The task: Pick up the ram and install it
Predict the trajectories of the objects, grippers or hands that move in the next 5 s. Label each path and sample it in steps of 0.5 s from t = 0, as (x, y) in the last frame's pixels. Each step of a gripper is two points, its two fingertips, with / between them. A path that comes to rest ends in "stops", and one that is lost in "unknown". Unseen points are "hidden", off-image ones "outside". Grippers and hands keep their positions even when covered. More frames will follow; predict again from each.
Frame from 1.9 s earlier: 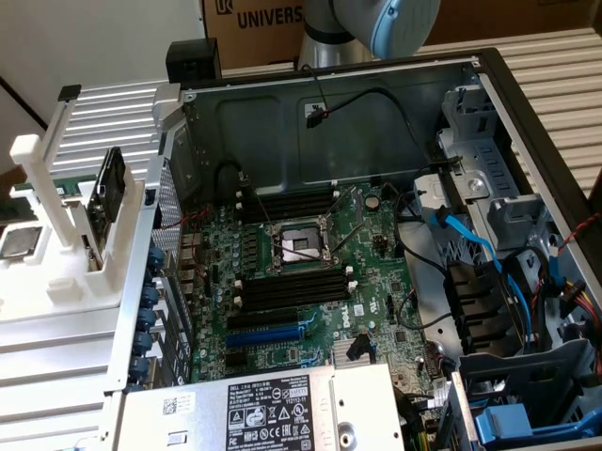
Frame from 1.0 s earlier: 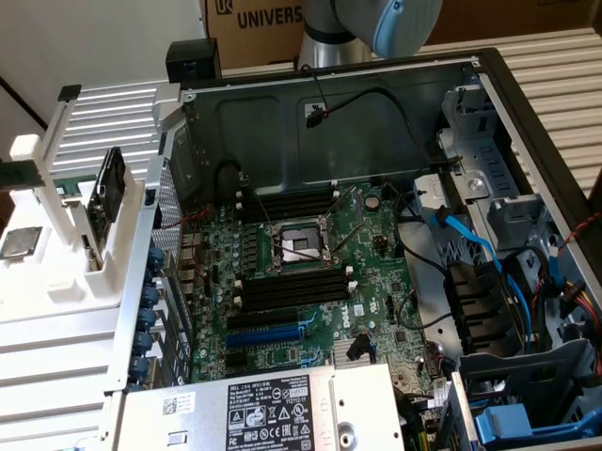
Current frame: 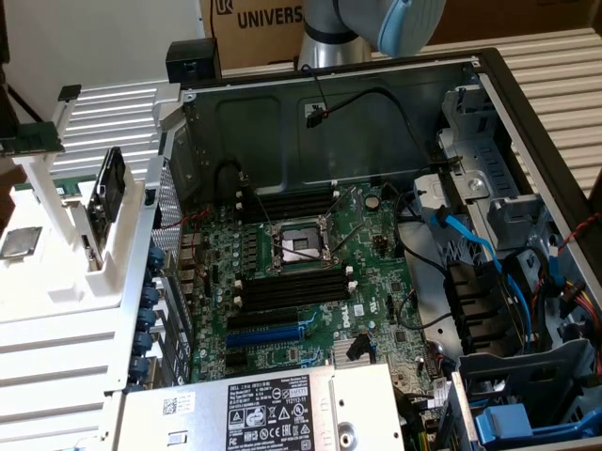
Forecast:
green RAM stick: (0, 143) (12, 130) (29, 114) (51, 98) (77, 92) (104, 87) (130, 83) (149, 84) (167, 85) (186, 87) (205, 88)
black two-finger gripper: (6, 138)/(7, 133) (23, 126)/(24, 120) (43, 111)/(44, 105) (67, 94)/(68, 88) (94, 88)/(95, 83) (122, 83)/(123, 77) (148, 78)/(149, 73) (167, 79)/(167, 74) (185, 80)/(186, 75) (204, 81)/(204, 76) (223, 82)/(223, 77)

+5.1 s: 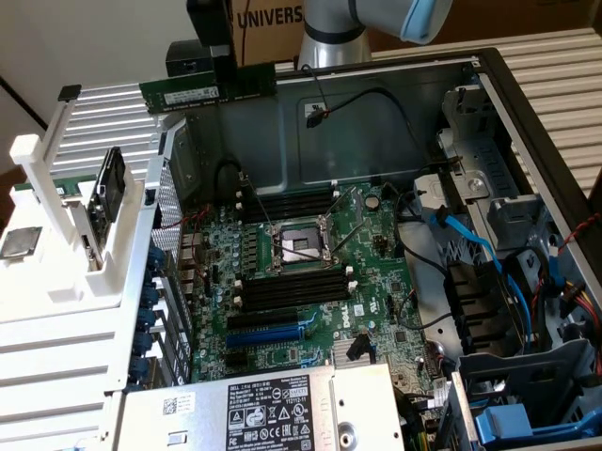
green RAM stick: (209, 88) (228, 97) (243, 107) (253, 117) (259, 125) (269, 138) (277, 145) (280, 149) (280, 152) (281, 155) (283, 159)
black two-finger gripper: (227, 83)/(227, 77) (246, 92)/(246, 86) (261, 102)/(261, 96) (271, 113)/(271, 107) (276, 121)/(276, 115) (287, 133)/(287, 127) (295, 141)/(295, 135) (297, 146)/(297, 140) (297, 148)/(297, 142) (298, 152)/(298, 146) (299, 156)/(299, 150)

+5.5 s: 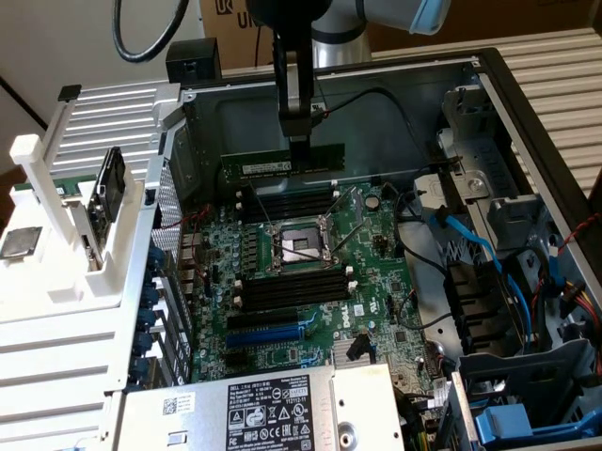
green RAM stick: (284, 163) (284, 163) (284, 163) (284, 163) (284, 165) (284, 166) (283, 169) (285, 176) (285, 184) (286, 194) (287, 204)
black two-finger gripper: (300, 160)/(300, 154) (300, 160)/(300, 154) (300, 160)/(300, 154) (300, 161)/(300, 155) (300, 161)/(300, 156) (300, 162)/(300, 157) (300, 165)/(300, 159) (301, 172)/(301, 166) (301, 181)/(301, 175) (302, 191)/(302, 185) (302, 201)/(302, 195)

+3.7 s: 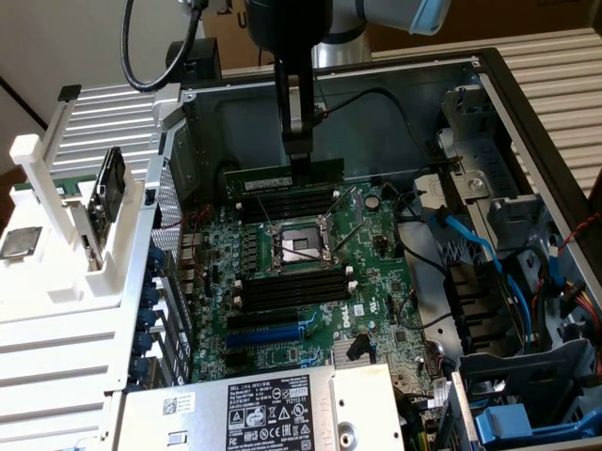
green RAM stick: (285, 179) (286, 188) (287, 198) (287, 208) (288, 216) (290, 223) (291, 231) (292, 238) (293, 245) (293, 250) (294, 256)
black two-finger gripper: (301, 175)/(301, 169) (302, 185)/(302, 179) (302, 195)/(302, 189) (303, 205)/(303, 199) (304, 213)/(304, 207) (305, 220)/(305, 215) (306, 228)/(306, 222) (308, 235)/(308, 230) (309, 242)/(309, 236) (311, 247)/(311, 241) (313, 252)/(313, 247)

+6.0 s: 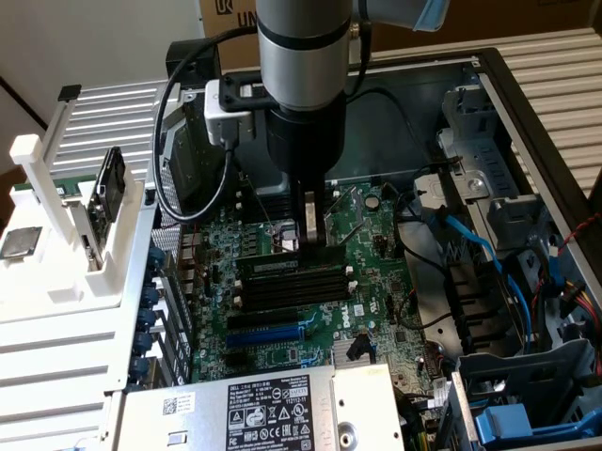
green RAM stick: (292, 262) (293, 265) (294, 268) (294, 271) (294, 274) stops
black two-finger gripper: (311, 258)/(311, 253) (313, 261)/(313, 256) (314, 264)/(314, 258) (314, 267)/(314, 261) (314, 270)/(314, 264) stops

